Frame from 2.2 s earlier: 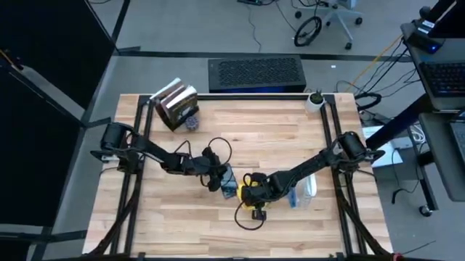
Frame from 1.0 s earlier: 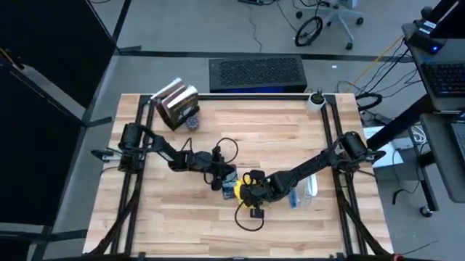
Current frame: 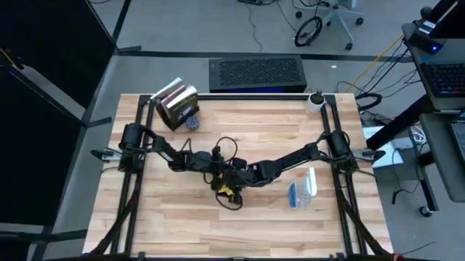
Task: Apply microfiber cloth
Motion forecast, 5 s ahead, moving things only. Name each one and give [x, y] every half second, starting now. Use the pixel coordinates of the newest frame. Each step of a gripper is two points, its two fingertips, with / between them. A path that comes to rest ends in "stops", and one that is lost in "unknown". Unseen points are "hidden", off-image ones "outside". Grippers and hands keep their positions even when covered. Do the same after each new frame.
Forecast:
pink smartphone: [230, 182] [231, 181] [232, 181] [235, 181] [237, 181] [238, 181] stops
yellow microfiber cloth: [229, 183] [231, 183] [233, 183] [234, 187] [237, 186] [238, 182] [248, 185] [239, 178] [252, 180] [250, 174] [248, 172]
right gripper: [225, 183]/[227, 179] [227, 184]/[228, 179] [229, 184]/[229, 180] [231, 188]/[232, 184] [234, 186]/[236, 182] [235, 183]/[236, 179] [245, 186]/[247, 182] [235, 179]/[238, 175] [247, 181]/[250, 178] [245, 176]/[248, 173] [244, 174]/[247, 171]

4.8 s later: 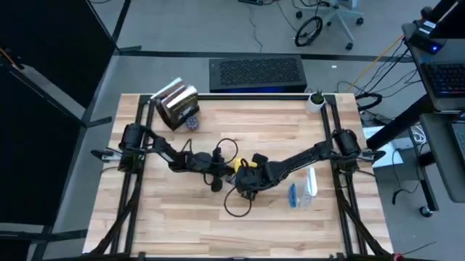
yellow microfiber cloth: [247, 170] [250, 173] [253, 176] [253, 178] [246, 173] [244, 173] [246, 175] [246, 176] [247, 177] [249, 175] [252, 171]

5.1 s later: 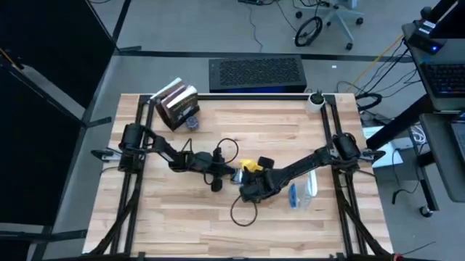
yellow microfiber cloth: [252, 170] [244, 169] [257, 169] [258, 167] [252, 165] [261, 164] [258, 166] [250, 163] [255, 171] [251, 177] [248, 180]
left gripper: [232, 175]/[236, 170] [232, 175]/[236, 170] [232, 175]/[236, 170] [232, 175]/[236, 170] [231, 175]/[235, 171] [232, 174]/[234, 171] [230, 179]/[232, 176] [235, 190]/[237, 186] [240, 173]/[242, 170] [243, 171]/[246, 168] [244, 173]/[247, 169]
right gripper: [248, 174]/[251, 171] [240, 172]/[244, 170] [252, 173]/[256, 171] [252, 171]/[255, 169] [247, 169]/[251, 166] [256, 169]/[260, 167] [255, 170]/[259, 168] [248, 166]/[252, 164] [255, 175]/[259, 172] [250, 180]/[254, 177] [247, 183]/[251, 180]

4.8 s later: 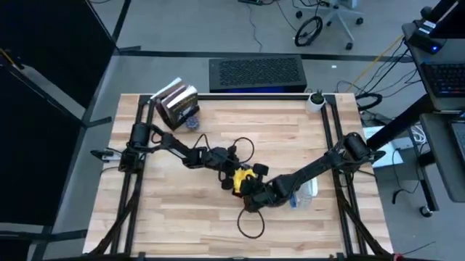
yellow microfiber cloth: [246, 181] [248, 181] [241, 186] [239, 188] [242, 195] [243, 194] [242, 190] [246, 194] [260, 177] [274, 161] [275, 162]
left gripper: [246, 173]/[248, 170] [243, 173]/[246, 169] [243, 173]/[246, 169] [243, 173]/[246, 169] [243, 173]/[246, 169] [243, 173]/[246, 169] [243, 173]/[246, 170] [241, 173]/[244, 169] [235, 168]/[237, 165] [229, 164]/[231, 161] [229, 168]/[231, 165]
right gripper: [245, 183]/[248, 180] [248, 184]/[251, 181] [238, 189]/[241, 185] [239, 189]/[241, 185] [239, 196]/[240, 191] [239, 195]/[240, 190] [238, 190]/[239, 186] [241, 193]/[243, 189] [253, 176]/[256, 173] [264, 159]/[269, 157] [262, 166]/[267, 159]

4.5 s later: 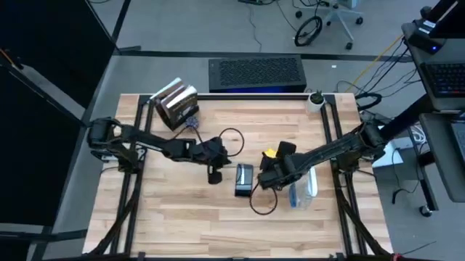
pink smartphone: [244, 181] [244, 181] [244, 181] [244, 181] [245, 181] [245, 180] [245, 177] [243, 175] [241, 173] stops
yellow microfiber cloth: [274, 161] [275, 162] [277, 163] [278, 164] [278, 164] [279, 164] [279, 164] [280, 166] stops
clear spray bottle: [302, 191] [306, 190] [311, 189] stops
left gripper: [229, 164]/[231, 161] [229, 168]/[231, 165] [228, 172]/[230, 169] [229, 176]/[231, 173] [235, 178]/[236, 175] [234, 179]/[236, 175] [230, 178]/[232, 174] [225, 173]/[226, 169] [219, 168]/[220, 164] stops
right gripper: [264, 159]/[269, 157] [262, 166]/[267, 159] [260, 173]/[266, 161] [257, 180]/[262, 164] [252, 187]/[252, 169] [248, 187]/[247, 172] [247, 183]/[245, 172] [244, 176]/[244, 168] [242, 170]/[244, 163] [240, 167]/[244, 160] [243, 167]/[243, 156]

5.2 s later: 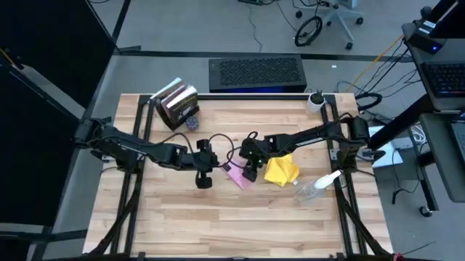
clear spray bottle: [314, 188] [314, 188] [314, 188] [314, 188] [315, 189] [318, 194] [322, 198] [325, 202] [325, 202] [326, 196] [322, 190]
right gripper: [244, 167]/[242, 154] [257, 162]/[258, 150] [271, 157]/[275, 147] [284, 171]/[286, 158] [298, 186]/[295, 171] [307, 190]/[308, 177] [316, 194]/[321, 183] [325, 198]/[333, 188] [330, 206]/[337, 192] [328, 207]/[339, 191] [322, 203]/[337, 186]

